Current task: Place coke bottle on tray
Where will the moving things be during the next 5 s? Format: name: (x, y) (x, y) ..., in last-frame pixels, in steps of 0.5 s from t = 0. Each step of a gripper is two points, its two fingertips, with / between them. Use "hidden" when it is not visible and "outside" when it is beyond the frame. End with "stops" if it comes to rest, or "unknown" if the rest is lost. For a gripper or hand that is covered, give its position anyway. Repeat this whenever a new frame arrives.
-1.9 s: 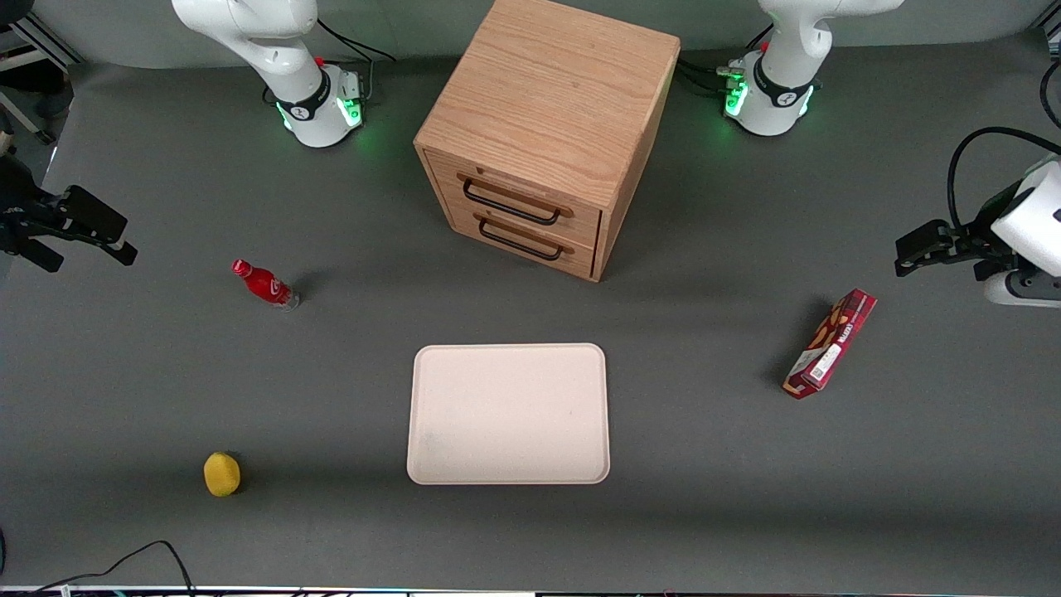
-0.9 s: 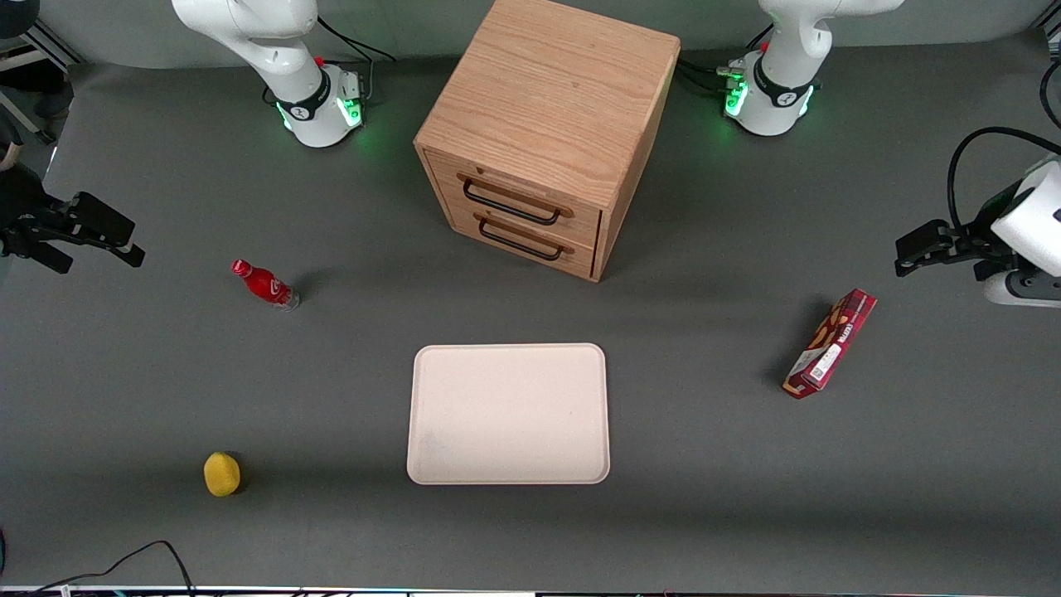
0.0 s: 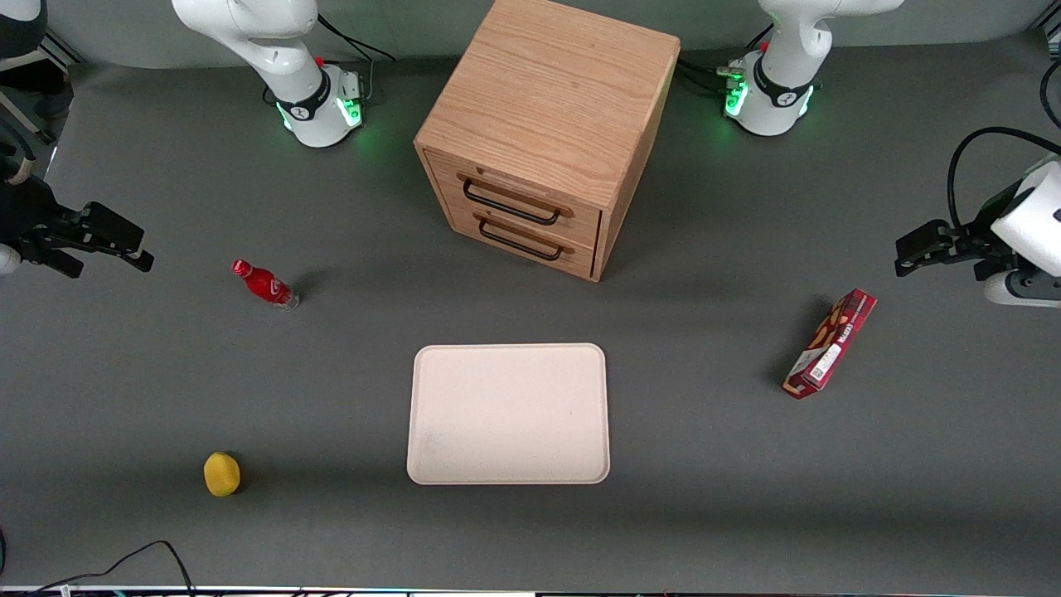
gripper: (84, 272)/(149, 267) (88, 272)/(152, 267) (89, 271)/(153, 266) (83, 269)/(149, 264) (87, 269)/(152, 265) (134, 260)/(193, 256) (189, 241)/(241, 238) (220, 245)/(261, 243) (221, 252)/(258, 250) (222, 267)/(259, 262) (227, 276)/(253, 273)

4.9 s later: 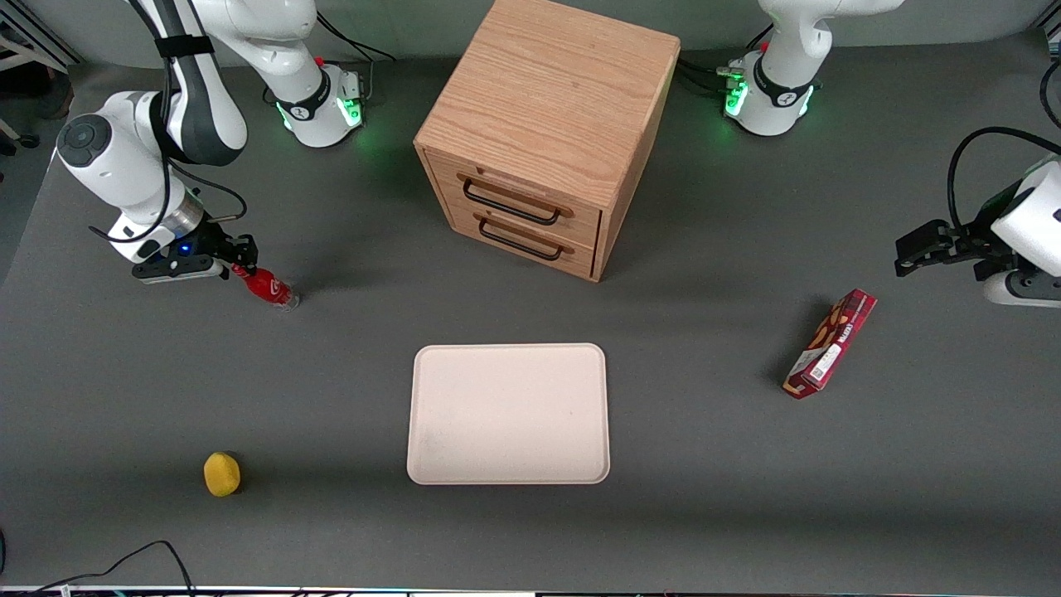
red coke bottle: (267, 285) (266, 287) (281, 295) (289, 315) (356, 349) (410, 392) (423, 414) (427, 429) stops
gripper: (227, 276)/(253, 272) (233, 276)/(248, 274) (250, 283)/(266, 281) (244, 305)/(261, 302) (319, 343)/(337, 341) (385, 388)/(403, 387) (387, 422)/(405, 422) (403, 429)/(421, 429) (397, 431)/(420, 431) (375, 427)/(429, 428) (339, 399)/(398, 401)

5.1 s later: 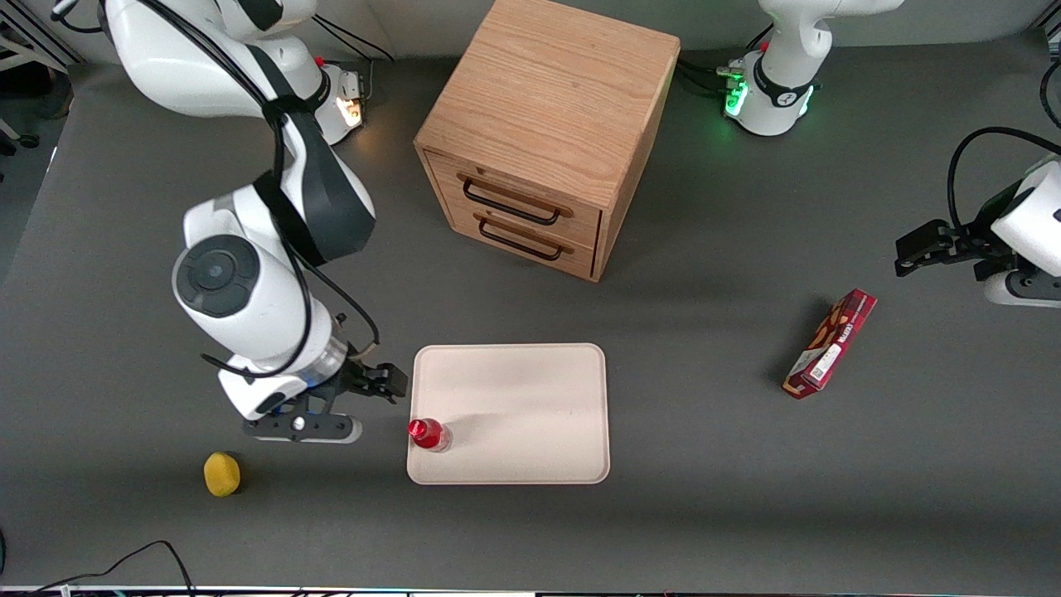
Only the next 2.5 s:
gripper: (332, 395)/(392, 397) (256, 364)/(318, 368) (136, 309)/(200, 314) (82, 275)/(143, 278) (25, 270)/(91, 271) (29, 269)/(95, 271)

